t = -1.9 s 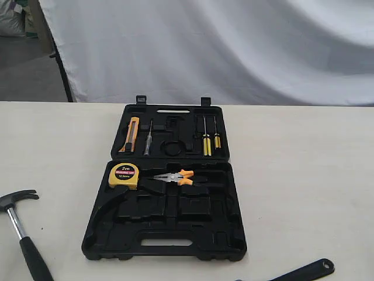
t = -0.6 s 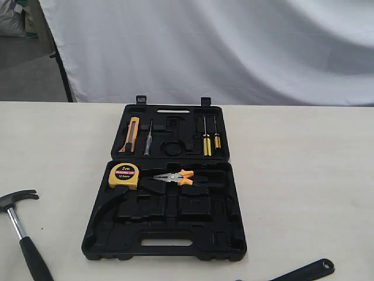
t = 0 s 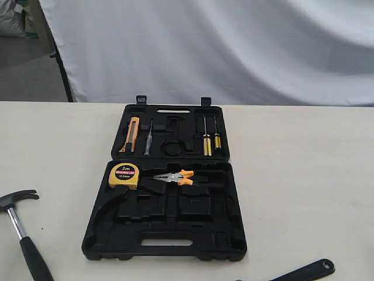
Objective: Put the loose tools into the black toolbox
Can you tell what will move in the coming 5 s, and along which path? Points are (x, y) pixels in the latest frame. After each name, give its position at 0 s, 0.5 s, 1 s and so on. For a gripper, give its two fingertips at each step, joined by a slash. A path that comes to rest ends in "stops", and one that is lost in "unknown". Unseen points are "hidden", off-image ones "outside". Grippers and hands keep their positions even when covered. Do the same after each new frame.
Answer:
robot's right gripper: outside outside (322, 252)/(322, 252) (208, 269)/(232, 251) outside/(175, 269) outside outside outside (140, 246)/(168, 214) (179, 151)/(204, 140) (164, 146)/(186, 137)

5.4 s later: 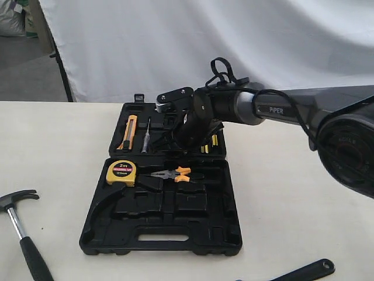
robot's right gripper: (167, 152)/(187, 144) (161, 140)/(182, 132) (160, 145)/(180, 137) (158, 147)/(178, 139) (157, 149)/(179, 141) (152, 135)/(177, 126) (165, 139)/(165, 139) (164, 143)/(164, 143) (160, 122)/(160, 122) (169, 138)/(169, 138) (172, 119)/(172, 119)

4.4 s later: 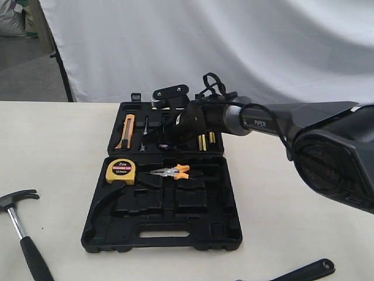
robot's right gripper: (168, 139)/(168, 139) (171, 123)/(171, 123) (174, 140)/(174, 140) (188, 109)/(188, 109) (250, 163)/(250, 163) (278, 232)/(278, 232) (260, 244)/(260, 244) (254, 252)/(263, 228) outside/(271, 254) outside/(275, 273) outside

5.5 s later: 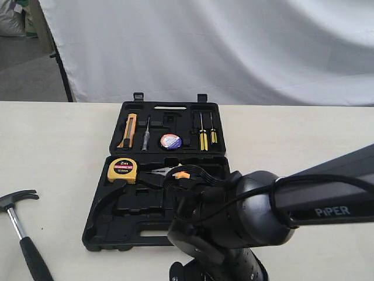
black-handled adjustable wrench: hidden hidden (181, 280) (180, 280) (178, 280) (179, 277) (182, 267) (181, 243) (197, 219) (184, 206) (170, 192)
robot's right gripper: outside outside outside outside/(176, 280) outside outside/(168, 276) (164, 277)/(165, 258) (160, 258)/(160, 239) (195, 219)/(196, 204) (172, 190)/(174, 176) (159, 194)/(159, 182)

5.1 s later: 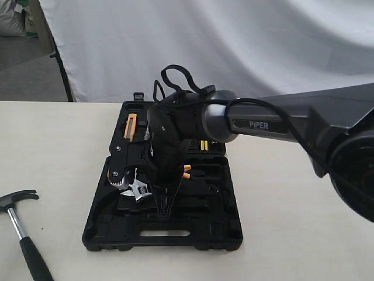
black-handled adjustable wrench: (167, 190) (170, 191) (172, 192) (175, 193) (170, 194) (166, 194) stops
robot's right gripper: (160, 196)/(160, 183) (170, 193)/(170, 181) (169, 197)/(170, 186) (167, 200)/(168, 188) (159, 200)/(160, 188) (158, 200)/(160, 188) (151, 211)/(161, 172) (146, 188)/(154, 165) (133, 162)/(133, 162) (136, 181)/(136, 181) (135, 179)/(135, 179)

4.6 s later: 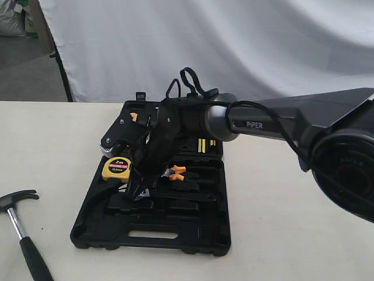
robot's right gripper: (136, 182)/(136, 182) (133, 172)/(133, 172) (138, 182)/(138, 182) (139, 183)/(139, 183) (138, 185)/(138, 185) (137, 191)/(137, 191) (137, 187)/(137, 187) (141, 188)/(141, 188) (154, 208)/(154, 208) (181, 226)/(181, 226) (144, 192)/(144, 192)

